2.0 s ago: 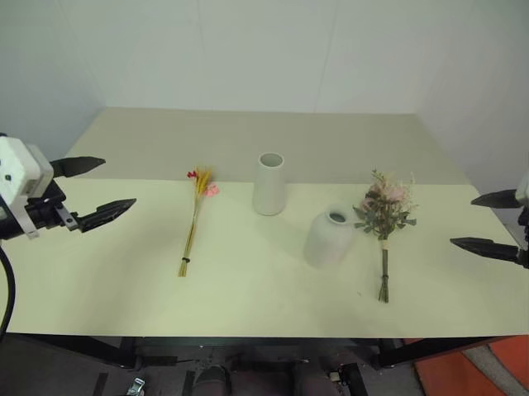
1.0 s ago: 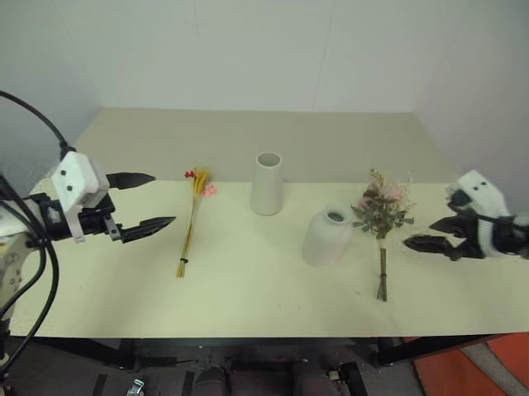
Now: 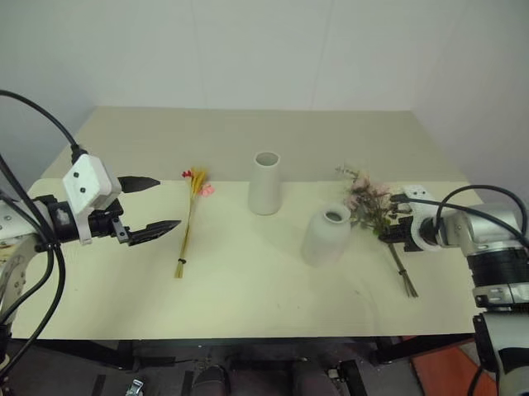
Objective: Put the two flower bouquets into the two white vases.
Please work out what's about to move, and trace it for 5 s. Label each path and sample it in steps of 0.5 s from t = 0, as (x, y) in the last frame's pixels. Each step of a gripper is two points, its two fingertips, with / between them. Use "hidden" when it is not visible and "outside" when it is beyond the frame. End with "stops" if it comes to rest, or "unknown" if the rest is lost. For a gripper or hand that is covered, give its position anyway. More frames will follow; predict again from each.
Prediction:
pink and cream leafy bouquet: (376, 221) (344, 41) (288, 29) (270, 58) (253, 87) (253, 99) (260, 99) (264, 99) (264, 99) (275, 101) (275, 101)
yellow wheat bouquet with pink flowers: (191, 215) (185, 216) (185, 216) (185, 216) (184, 216) (187, 215) (193, 214) (198, 212) (203, 210) (181, 58) (319, 58)
left gripper: (160, 182)/(181, 221) (164, 178)/(184, 217) (145, 191)/(169, 229) (144, 191)/(167, 229) (142, 191)/(166, 229) (151, 196)/(173, 223) (178, 206)/(193, 213) (203, 218)/(207, 221) (199, 212)/(203, 215) (185, 55)/(191, 54) (327, 62)/(332, 62)
right gripper: (383, 233)/(378, 238) (344, 71)/(337, 73) (280, 49)/(274, 48) (278, 69)/(263, 73) (277, 90)/(252, 97) (315, 116)/(287, 133) (407, 142)/(381, 173) (427, 192)/(408, 224) (427, 196)/(407, 228) (451, 205)/(428, 235) (451, 224)/(423, 253)

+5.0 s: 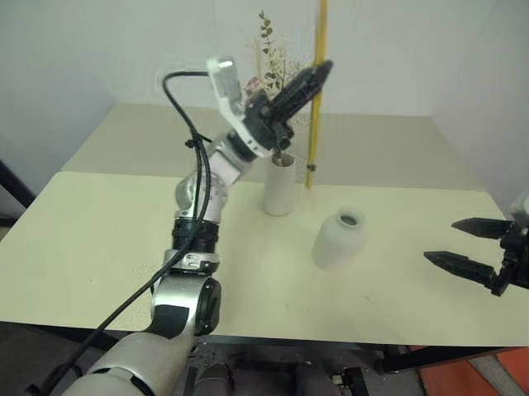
yellow wheat bouquet with pink flowers: (319, 58) (372, 85) (369, 91) (399, 62) (393, 87) (385, 90) (383, 77) (391, 64) (389, 83) (393, 95) (382, 153)
left gripper: (327, 62)/(332, 62) (379, 97)/(384, 98) (374, 101)/(379, 103) (402, 79)/(407, 81) (394, 106)/(399, 108) (385, 109)/(390, 112) (386, 96)/(391, 97) (395, 83)/(400, 84) (392, 99)/(397, 101) (388, 125)/(393, 127) (387, 140)/(401, 163)
right gripper: (451, 224)/(423, 253) (454, 234)/(421, 262) (455, 238)/(420, 263) (468, 246)/(431, 271) (470, 240)/(433, 264) (468, 249)/(430, 272) (473, 253)/(433, 275) (474, 256)/(434, 277) (473, 259)/(433, 280) (474, 258)/(433, 279) (476, 255)/(435, 276)

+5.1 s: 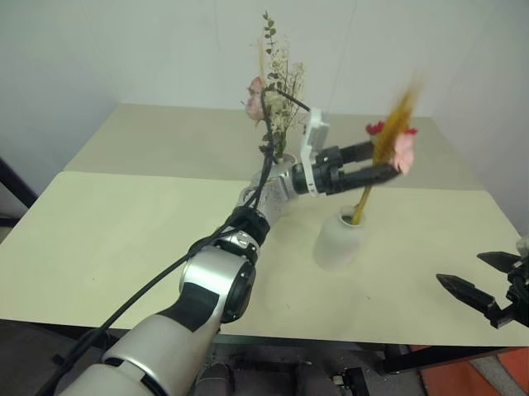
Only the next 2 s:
yellow wheat bouquet with pink flowers: (380, 165) (364, 163) (349, 161) stops
left gripper: (387, 144)/(403, 170) (312, 178)/(320, 208) (207, 160)/(220, 193) (158, 160)/(178, 196) (155, 164)/(174, 203)
right gripper: (476, 255)/(436, 276) (481, 242)/(443, 262) (488, 227)/(452, 249) (495, 215)/(463, 240) (489, 211)/(460, 238)

